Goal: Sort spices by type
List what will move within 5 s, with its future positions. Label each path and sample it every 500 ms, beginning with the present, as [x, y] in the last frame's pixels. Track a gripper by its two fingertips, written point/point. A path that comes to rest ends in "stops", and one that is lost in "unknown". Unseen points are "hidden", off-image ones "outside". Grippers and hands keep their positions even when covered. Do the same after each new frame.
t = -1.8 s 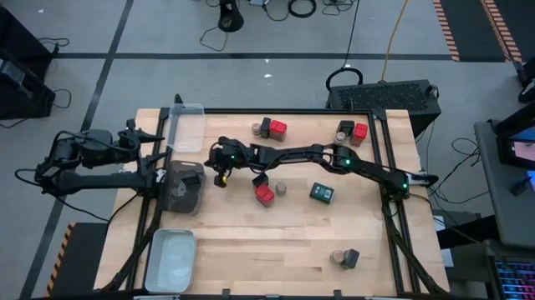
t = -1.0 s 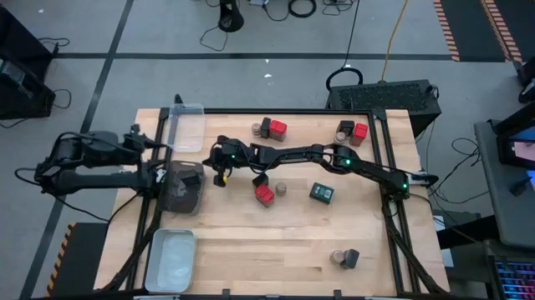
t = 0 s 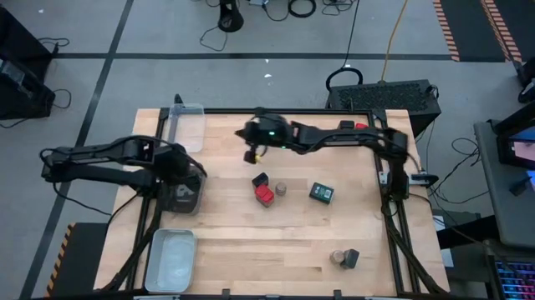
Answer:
robot's left gripper: [183, 183]/[183, 184] [177, 184]/[177, 185] [180, 182]/[180, 182] [183, 177]/[183, 177] [189, 176]/[189, 176] [211, 174]/[211, 174] stops
robot's right gripper: [237, 134]/[237, 134] [249, 137]/[249, 137] [249, 138]/[249, 138] [249, 138]/[249, 138] [249, 138]/[249, 138] [276, 140]/[276, 140] [324, 124]/[326, 119] [341, 124]/[344, 114] [349, 129]/[350, 120] [348, 129]/[350, 121] [351, 127]/[352, 123]

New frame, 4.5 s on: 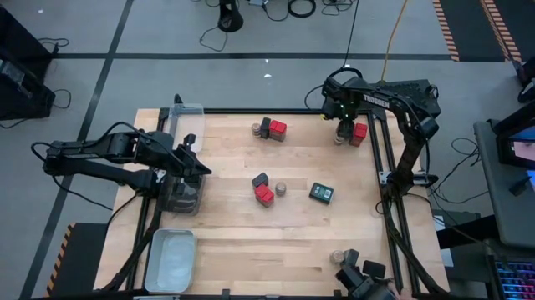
black and green spice tin: [345, 129] [345, 129] [337, 117] [315, 109] [268, 125] [221, 157] [195, 174] [189, 181] stops
robot's left gripper: [212, 172]/[211, 173] [212, 172]/[211, 173] [210, 167]/[210, 168] [196, 157]/[196, 158] [190, 153]/[190, 154] [188, 153]/[188, 154] stops
robot's right gripper: [348, 129]/[350, 121] [351, 127]/[352, 123] [351, 122]/[352, 118] [327, 105]/[329, 101] [278, 126]/[279, 122] [232, 159]/[232, 154] [203, 175]/[203, 170] [199, 180]/[200, 176] [204, 181]/[204, 176] stops

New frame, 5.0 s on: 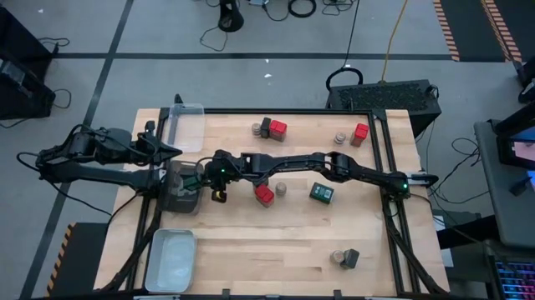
robot's left gripper: [184, 152]/[184, 153] [184, 152]/[184, 153] [184, 152]/[184, 153] [184, 157]/[184, 158] [184, 170]/[184, 172] [177, 173]/[176, 183] [173, 173]/[170, 184] [175, 171]/[173, 183] [174, 175]/[171, 186] stops
robot's right gripper: [205, 182]/[206, 176] [205, 183]/[206, 176] [204, 184]/[205, 174] [206, 184]/[206, 174] [217, 175]/[217, 164] [218, 174]/[218, 164] [220, 175]/[219, 164] [227, 164]/[226, 155] [227, 163]/[225, 156] [217, 171]/[216, 166] [237, 155]/[237, 152]

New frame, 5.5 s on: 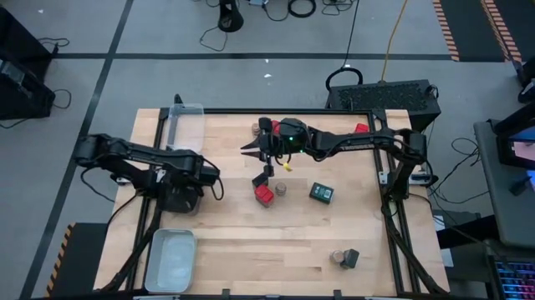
robot's left gripper: [174, 176]/[172, 187] [174, 178]/[172, 185] [179, 178]/[177, 185] [185, 177]/[183, 184] [186, 176]/[184, 183] [186, 173]/[184, 184] [192, 172]/[190, 183] [209, 157]/[209, 170] [211, 155]/[211, 168] [207, 155]/[207, 167] [205, 155]/[206, 168]
robot's right gripper: [242, 152]/[241, 149] [242, 152]/[241, 149] [241, 152]/[241, 149] [241, 152]/[241, 149] [242, 152]/[241, 149] [242, 152]/[242, 149] [242, 152]/[242, 150] [250, 142]/[251, 140] [268, 157]/[268, 151] [266, 173]/[263, 162] [267, 183]/[261, 174]

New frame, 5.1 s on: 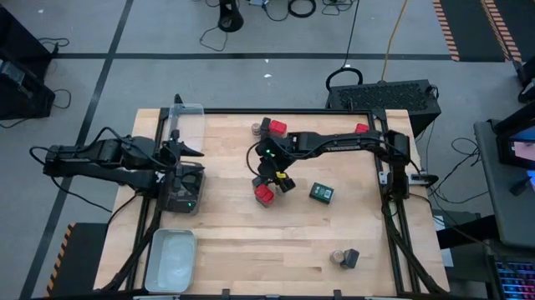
black and green spice tin: [261, 182] [261, 182] [261, 182] [259, 181] [256, 180] [228, 179] [201, 178] [203, 177] [206, 175] stops
robot's left gripper: [205, 155]/[206, 168] [205, 156]/[206, 168] [205, 156]/[205, 168] [205, 156]/[205, 168] [205, 156]/[205, 168] [195, 151]/[196, 164] [195, 152]/[195, 165] [197, 158]/[198, 170] [202, 161]/[203, 173] [208, 167]/[209, 178] [209, 166]/[210, 178]
robot's right gripper: [266, 183]/[260, 174] [263, 184]/[258, 175] [264, 184]/[258, 175] [263, 182]/[258, 174] [261, 180]/[258, 175] [232, 165]/[230, 159] [208, 178]/[207, 172] [204, 174]/[204, 168] [212, 172]/[212, 166] stops

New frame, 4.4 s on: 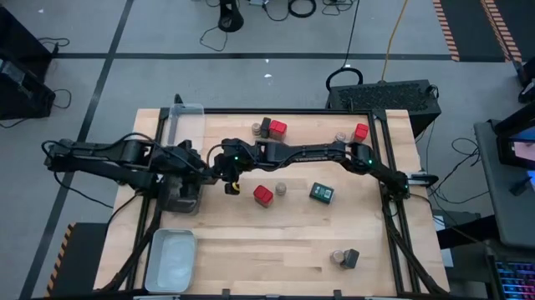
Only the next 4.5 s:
black and green spice tin: [208, 175] [209, 175] [210, 175] [208, 175] [206, 176] [202, 175] [196, 175] [191, 176] [188, 180] [186, 183]
robot's left gripper: [207, 167]/[208, 178] [209, 167]/[210, 179] [210, 163]/[211, 175] [209, 165]/[209, 177] [209, 168]/[209, 176] [207, 169]/[207, 177] [191, 175]/[191, 183] [187, 179]/[187, 186] [191, 181]/[190, 188] [191, 181]/[191, 190]

